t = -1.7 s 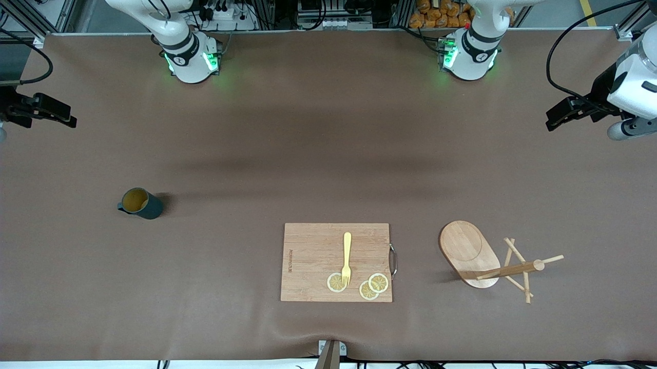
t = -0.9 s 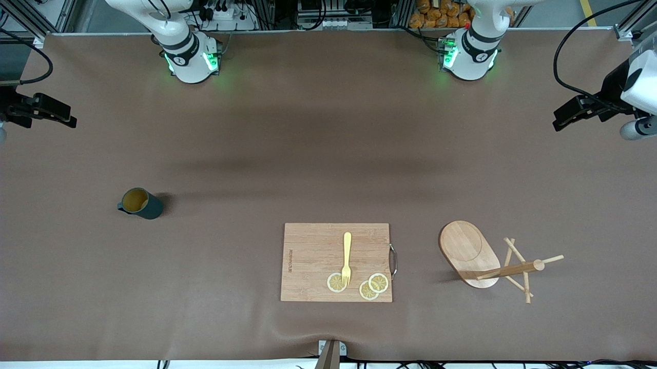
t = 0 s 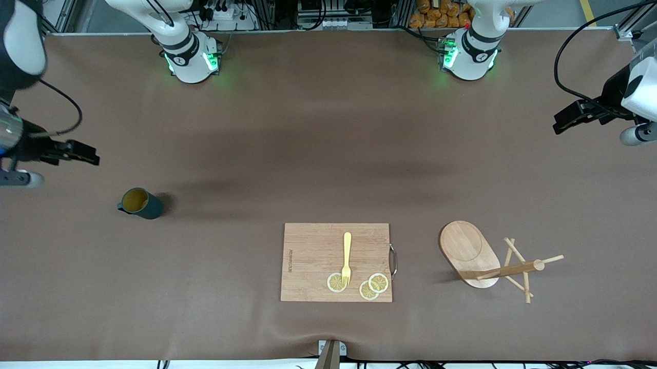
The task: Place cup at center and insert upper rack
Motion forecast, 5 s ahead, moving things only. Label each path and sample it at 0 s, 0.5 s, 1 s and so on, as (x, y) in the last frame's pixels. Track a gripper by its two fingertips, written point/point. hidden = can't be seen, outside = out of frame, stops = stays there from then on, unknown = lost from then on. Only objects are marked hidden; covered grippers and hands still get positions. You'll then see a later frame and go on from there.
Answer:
dark teal mug: (141, 203) (141, 203) (141, 203) (141, 203) (141, 203) (143, 203) (161, 203) (182, 204) (205, 202) (257, 181) (294, 155)
robot's right gripper: (59, 161)/(96, 161) (100, 193)/(131, 193) (121, 202)/(150, 202) (130, 201)/(158, 201) (141, 200)/(160, 200) (151, 201)/(152, 201) (150, 204)/(151, 204) (162, 209)/(164, 209) (216, 200)/(218, 200) (269, 178)/(270, 179) (307, 153)/(309, 153)

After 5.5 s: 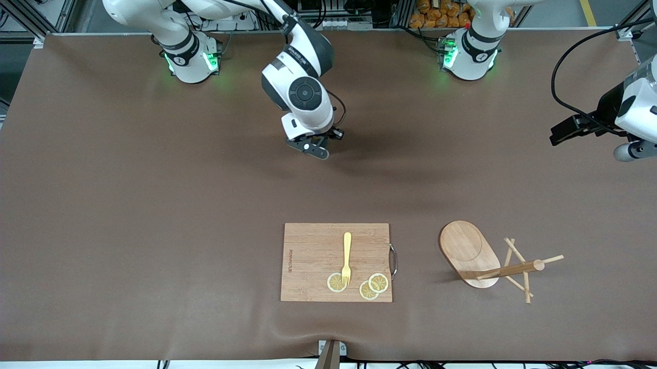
robot's left gripper: (553, 142)/(593, 133) (553, 156)/(593, 147) (549, 157)/(588, 148) (546, 153)/(586, 143) (538, 149)/(578, 138) (532, 145)/(572, 134) (505, 132)/(543, 118) (414, 131)/(447, 113) (359, 120)/(388, 100) (313, 124)/(335, 103) (296, 125)/(314, 106)
robot's right gripper: (326, 134)/(327, 135) (336, 132)/(337, 132) (339, 132)/(340, 133) (340, 134)/(341, 134) (339, 132)/(344, 135) (335, 131)/(353, 139) (313, 130)/(342, 139) (246, 128)/(281, 136) (131, 132)/(171, 135) (41, 142)/(84, 141) (1, 141)/(46, 139)

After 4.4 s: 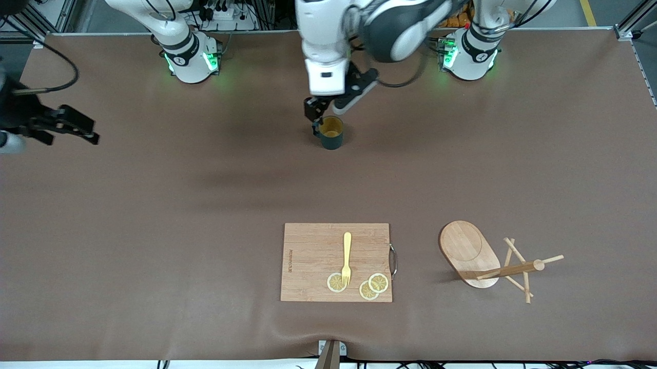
dark teal mug: (330, 132) (330, 132) (330, 132) (330, 132) (330, 132) (330, 132) (330, 132) (330, 133) (330, 135) (329, 137) (341, 144)
robot's left gripper: (322, 120)/(346, 99) (296, 122)/(315, 103) (300, 131)/(317, 113) (297, 132)/(312, 115) (305, 134)/(316, 116) (309, 136)/(319, 119) (313, 137)/(321, 122) (317, 136)/(321, 128) (316, 136)/(318, 131) (312, 139)/(313, 134) (318, 142)/(320, 136)
robot's right gripper: (56, 141)/(98, 140) (4, 141)/(49, 140) (1, 141)/(46, 139) (24, 138)/(66, 134) (32, 135)/(73, 132) (32, 134)/(73, 131) (32, 134)/(73, 131) (32, 134)/(73, 131) (32, 134)/(73, 131) (32, 134)/(73, 131) (25, 141)/(68, 138)

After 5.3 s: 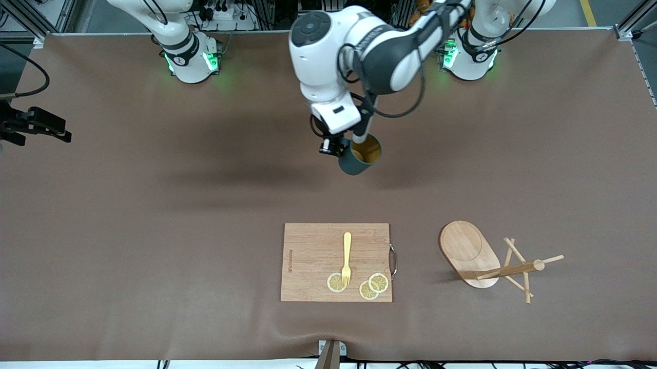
dark teal mug: (358, 155) (380, 165) (406, 175) (438, 183) (464, 188) (484, 194) (486, 202) (484, 205) (485, 211) (487, 217) (491, 221)
robot's left gripper: (336, 154)/(338, 147) (359, 164)/(362, 157) (382, 174)/(384, 166) (427, 177)/(430, 169) (466, 182)/(469, 175) (470, 183)/(474, 176) (478, 192)/(481, 185) (480, 193)/(481, 187) (490, 201)/(491, 194) (489, 205)/(489, 199) (494, 210)/(493, 204)

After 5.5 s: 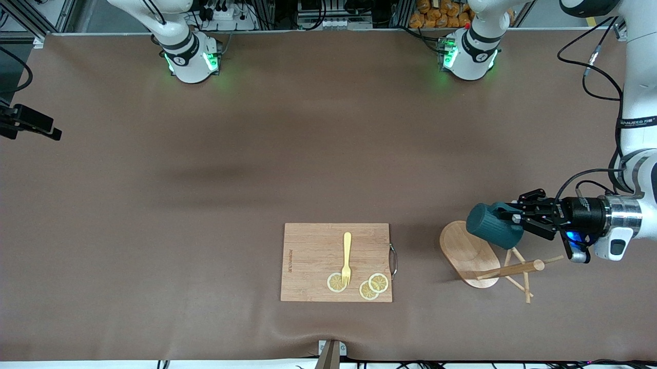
dark teal mug: (495, 225) (500, 229) (502, 232) (503, 235) (504, 237) (505, 238) (505, 241) stops
robot's left gripper: (499, 214)/(498, 208) (504, 218)/(503, 212) (509, 221)/(507, 215) (510, 224)/(507, 218) (512, 227)/(509, 221) (513, 228)/(510, 222) (515, 230)/(512, 224) (517, 232)/(513, 226) (521, 238)/(514, 225) (541, 249)/(520, 220) (572, 242)/(546, 211)

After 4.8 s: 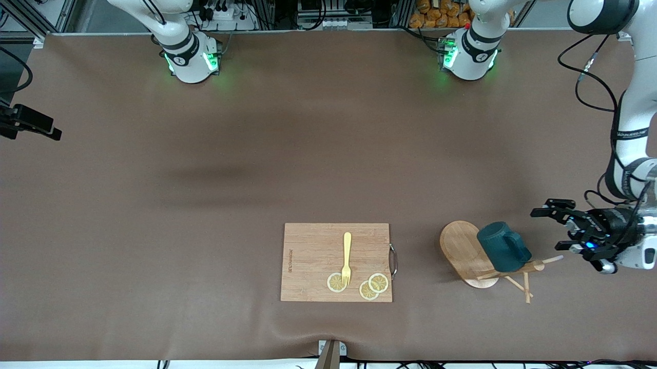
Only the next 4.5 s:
robot's left gripper: (558, 246)/(534, 214) (599, 232)/(567, 200) (645, 208)/(603, 178) (629, 182)/(599, 158) (589, 176)/(583, 156) (563, 157)/(586, 147) (553, 148)/(588, 140) (551, 134)/(588, 129) (554, 130)/(592, 124) (563, 133)/(602, 127)
robot's right gripper: (17, 135)/(58, 136) (16, 135)/(57, 136) (12, 135)/(54, 136) (9, 135)/(52, 136) (8, 134)/(51, 135) (10, 140)/(55, 139) (19, 146)/(62, 146) (17, 146)/(60, 146) (17, 146)/(60, 146) (29, 132)/(71, 131)

